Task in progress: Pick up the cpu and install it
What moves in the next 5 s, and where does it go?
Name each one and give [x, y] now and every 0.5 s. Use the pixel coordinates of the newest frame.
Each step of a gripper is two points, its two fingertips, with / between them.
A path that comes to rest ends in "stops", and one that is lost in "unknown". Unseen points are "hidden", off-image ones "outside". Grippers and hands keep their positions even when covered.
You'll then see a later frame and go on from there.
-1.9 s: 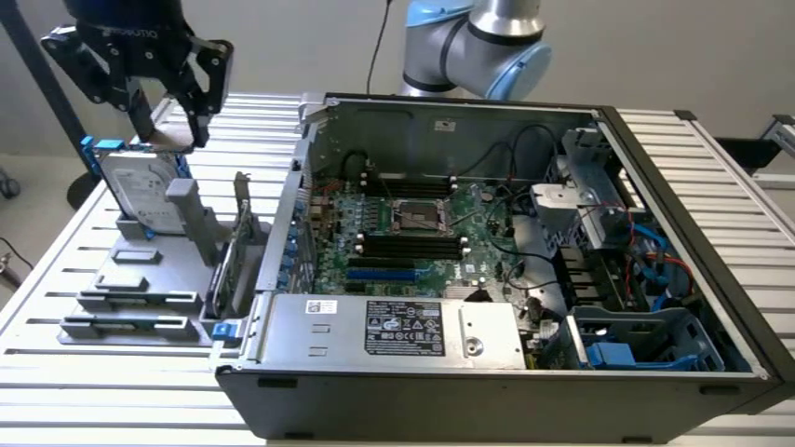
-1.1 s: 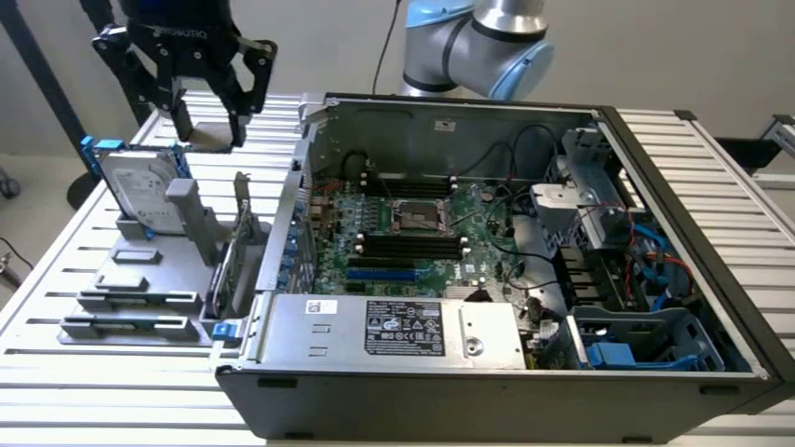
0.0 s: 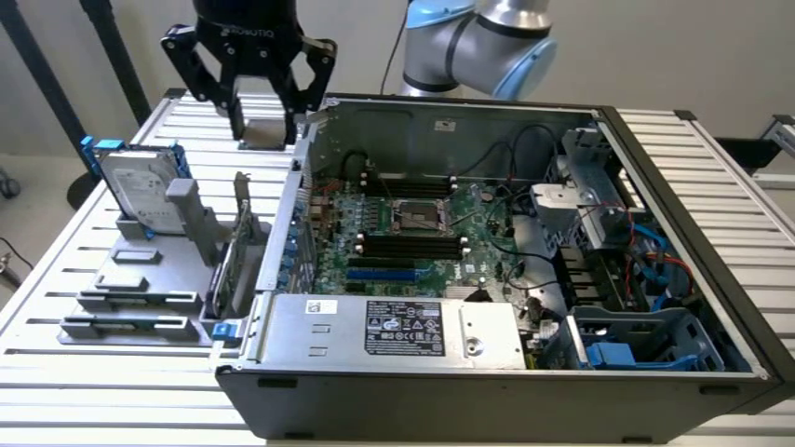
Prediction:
square silver CPU: [263, 135] [286, 134] [310, 132] [334, 130] [353, 129] [371, 128] [388, 129] [402, 131] [413, 137] [425, 143] [426, 149]
gripper: [291, 146]/[246, 142] [313, 145]/[269, 141] [336, 143]/[293, 140] [357, 142]/[316, 139] [375, 141]/[335, 138] [392, 139]/[353, 136] [407, 139]/[370, 136] [422, 141]/[386, 138] [438, 147]/[403, 144] [441, 153]/[406, 150] [442, 159]/[407, 156]

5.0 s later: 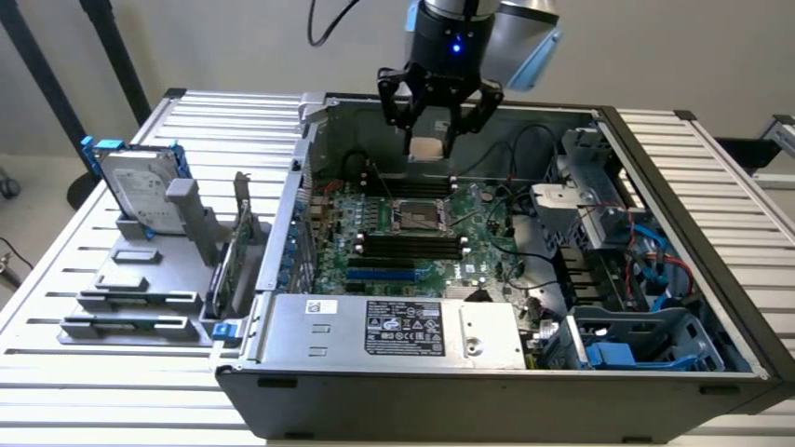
square silver CPU: [426, 149] [425, 153] [425, 156] [425, 159] [426, 160] [426, 161] [427, 162] stops
gripper: [442, 159]/[407, 156] [441, 162]/[408, 160] [441, 165]/[407, 162] [441, 168]/[408, 165] [443, 171]/[411, 169] stops

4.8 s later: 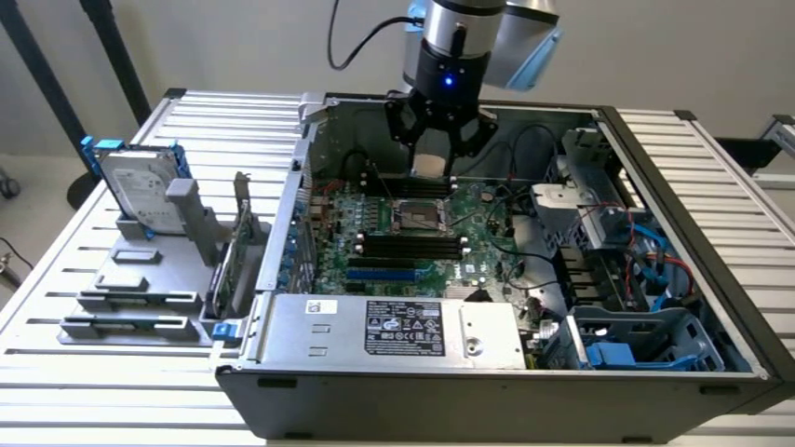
gripper: [444, 177]/[412, 170] [444, 178]/[413, 170] [444, 180]/[413, 170] [443, 182]/[414, 171] [443, 186]/[415, 173] [443, 188]/[417, 174] [443, 190]/[418, 174] stops

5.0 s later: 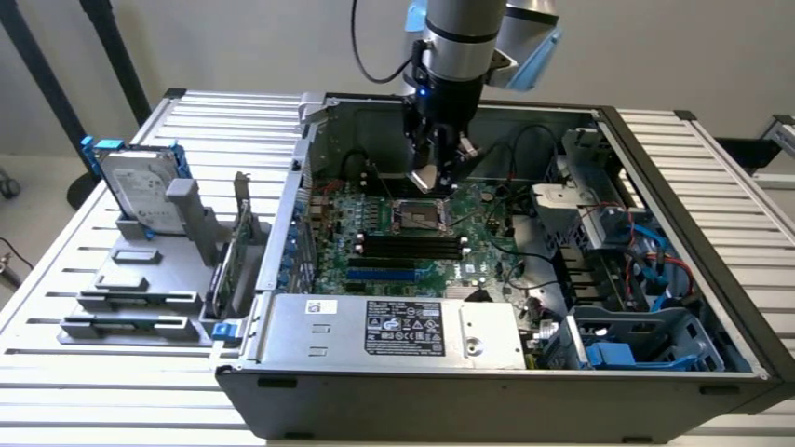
square silver CPU: [429, 179] [429, 180] [430, 181] [430, 182] [430, 183] [431, 184] [431, 185] [429, 187] [420, 189] stops
gripper: [438, 194]/[420, 174] [438, 195]/[422, 174] [437, 196]/[424, 174] [437, 197]/[425, 176] [436, 199]/[427, 177] [435, 200]/[428, 178] [434, 203]/[430, 180] [431, 206]/[429, 183] [420, 208]/[418, 185] [418, 211]/[417, 188] [420, 214]/[419, 192]

